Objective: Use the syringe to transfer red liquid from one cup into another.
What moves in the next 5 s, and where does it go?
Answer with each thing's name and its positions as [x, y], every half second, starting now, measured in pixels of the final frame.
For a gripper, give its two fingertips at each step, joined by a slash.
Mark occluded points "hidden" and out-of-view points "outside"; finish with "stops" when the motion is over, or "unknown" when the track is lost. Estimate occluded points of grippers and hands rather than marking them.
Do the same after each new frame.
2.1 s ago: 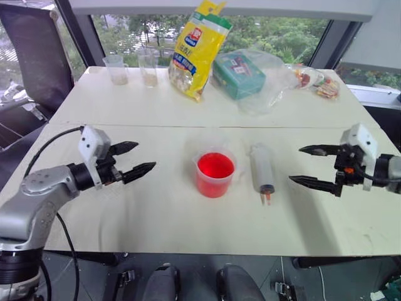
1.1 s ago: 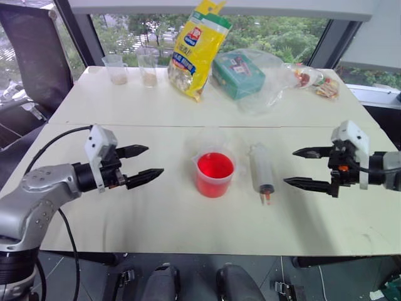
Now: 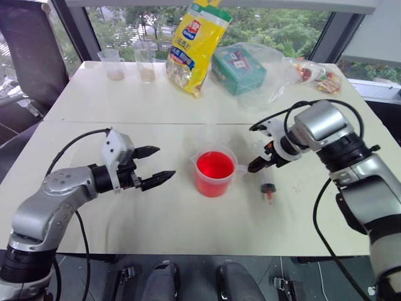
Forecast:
clear plastic syringe: [263, 171] [268, 172] [266, 122] [231, 97] [215, 136] [214, 139] [213, 140] [210, 142] [213, 139] [216, 134] [216, 126]
left gripper: [160, 149]/[176, 171] [160, 146]/[177, 169] [156, 131]/[173, 153] [162, 105]/[177, 128] [182, 95]/[192, 121] [203, 99]/[209, 128] [208, 100]/[214, 126] [204, 95]/[211, 119] [215, 95]/[221, 110] [223, 96]/[225, 101] [213, 96]/[216, 104]
right gripper: [248, 169]/[253, 164] [251, 165]/[259, 157] [250, 118]/[260, 112] [215, 101]/[232, 89] [201, 138]/[216, 128] [200, 141]/[215, 130] [198, 143]/[214, 131] [196, 145]/[212, 134] [199, 142]/[215, 131] [202, 138]/[218, 127] [201, 131]/[217, 121]

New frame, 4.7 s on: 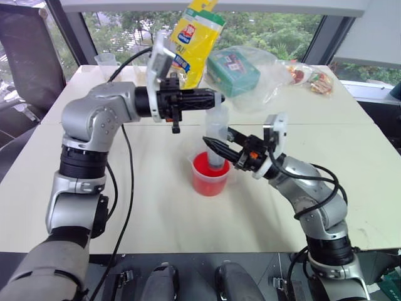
clear plastic syringe: [217, 134] [215, 121] [214, 108] [217, 71] [211, 84] [203, 102] [204, 103] [206, 105] [207, 107] [206, 104] [213, 107]
left gripper: [224, 97]/[226, 100] [206, 96]/[210, 107] [187, 96]/[194, 114] [165, 87]/[176, 109] [181, 75]/[194, 97] [200, 65]/[214, 86] [205, 67]/[214, 83] [209, 73]/[214, 82] [210, 79]/[213, 83] [197, 74]/[205, 86] [173, 70]/[187, 90]
right gripper: [202, 137]/[218, 127] [200, 127]/[217, 116] [198, 117]/[216, 106] [201, 79]/[220, 68] [196, 89]/[213, 79] [190, 105]/[205, 95] [193, 105]/[207, 96] [194, 107]/[208, 98] [195, 108]/[209, 98] [194, 105]/[208, 96] [201, 107]/[215, 97]

